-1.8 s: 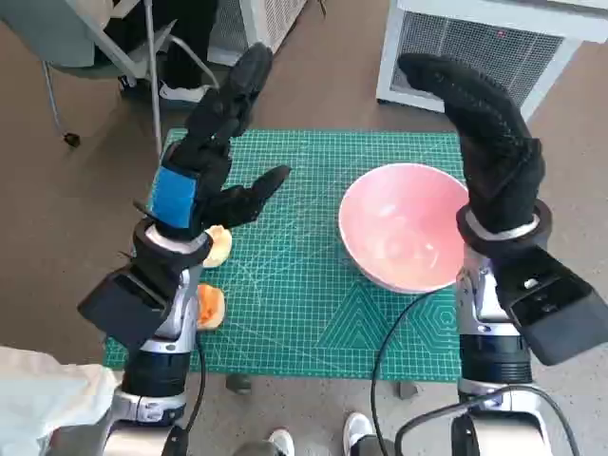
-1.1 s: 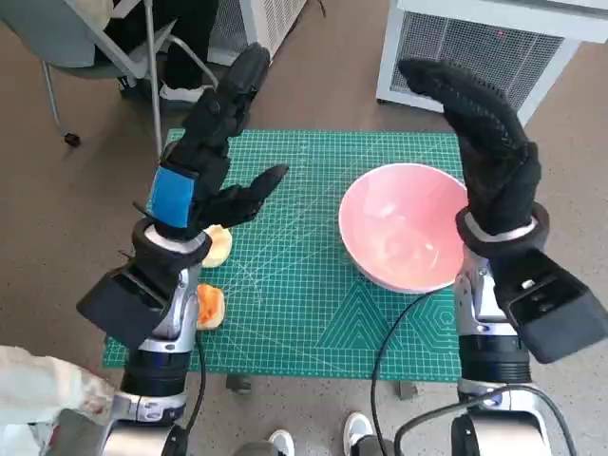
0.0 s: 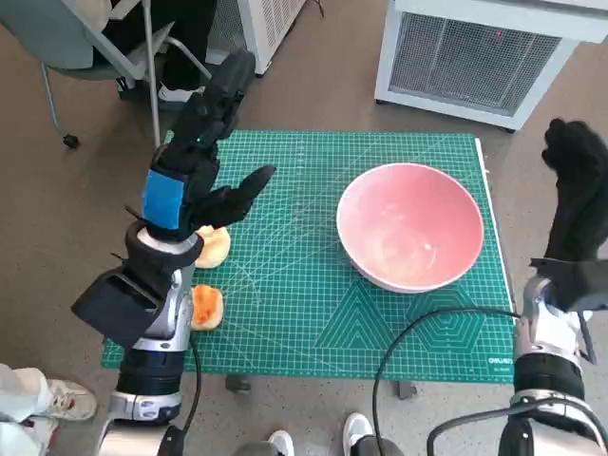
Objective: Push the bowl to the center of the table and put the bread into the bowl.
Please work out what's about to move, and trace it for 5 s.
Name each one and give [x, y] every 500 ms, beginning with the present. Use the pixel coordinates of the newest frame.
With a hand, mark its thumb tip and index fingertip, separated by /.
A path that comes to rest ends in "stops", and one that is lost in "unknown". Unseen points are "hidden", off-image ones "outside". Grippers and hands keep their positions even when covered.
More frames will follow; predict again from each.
pink bowl: [411, 228] [411, 228] [406, 229] [379, 227] [358, 226] [351, 225] stops
left robot hand: [274, 168]/[247, 53] [270, 166]/[241, 53] [264, 168]/[237, 56] [257, 170]/[228, 57] [245, 175]/[213, 62] [209, 202]/[182, 87] [189, 247]/[179, 141] [188, 294]/[200, 206] [187, 341]/[220, 271] [193, 334]/[221, 274] [200, 327]/[223, 281]
right robot hand: [604, 157]/[556, 123] [561, 177]/[508, 164] [511, 177]/[462, 176] [488, 158]/[437, 159] [467, 143]/[417, 146] [481, 114]/[423, 108] [507, 106]/[428, 80] [527, 121]/[423, 70] [546, 136]/[417, 60] [551, 137]/[418, 60] [554, 138]/[419, 61]

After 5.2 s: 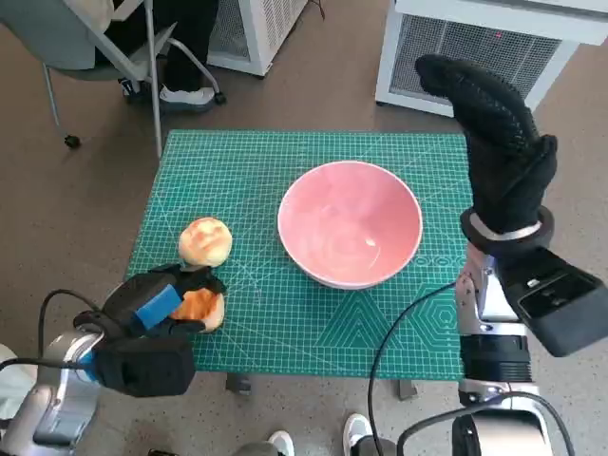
oblong striped bread: [184, 306] [181, 305] [203, 231] [281, 194] [345, 171] [349, 201] [353, 226] [355, 228] stops
left robot hand: [203, 326]/[223, 289] [199, 328]/[219, 291] [222, 258]/[240, 212] [297, 222]/[323, 179] [355, 196]/[389, 151] [344, 210]/[385, 146] [321, 222]/[366, 142] [256, 224]/[286, 141] [191, 226]/[206, 141] [189, 248]/[205, 178] [193, 261]/[222, 209]
right robot hand: [552, 139]/[418, 63] [547, 139]/[416, 64] [548, 139]/[417, 65] [553, 140]/[421, 62] [558, 142]/[425, 61] [562, 147]/[429, 64] [564, 150]/[431, 66] [557, 150]/[427, 69] [551, 150]/[423, 72] [544, 147]/[416, 72] [544, 147]/[416, 72]

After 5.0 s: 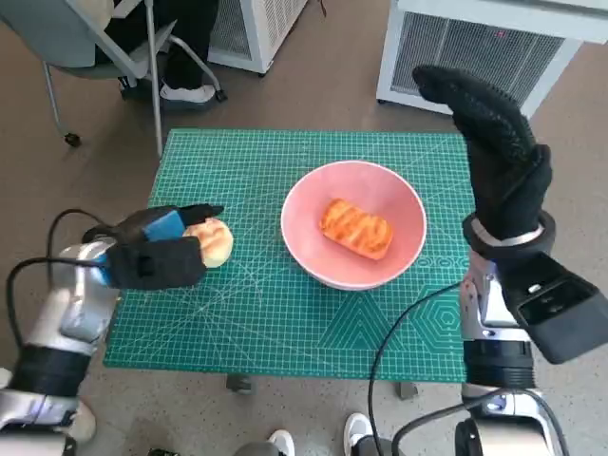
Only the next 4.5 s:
round bread bun: [205, 242] [204, 248] [204, 244] [219, 211] [259, 170] [316, 181] [345, 224] [341, 256] stops
left robot hand: [193, 261]/[222, 209] [198, 268]/[223, 223] [200, 261]/[222, 222] [215, 227]/[235, 186] [256, 190]/[273, 147] [310, 199]/[336, 155] [332, 219]/[371, 160] [333, 206]/[371, 114] [322, 170]/[309, 45] [294, 162]/[260, 28]
right robot hand: [544, 147]/[416, 72] [547, 149]/[419, 71] [543, 149]/[417, 72] [544, 150]/[418, 71] [546, 151]/[417, 70] [548, 153]/[419, 71] [555, 154]/[422, 70] [568, 150]/[429, 66] [564, 147]/[427, 64] [563, 138]/[421, 51]

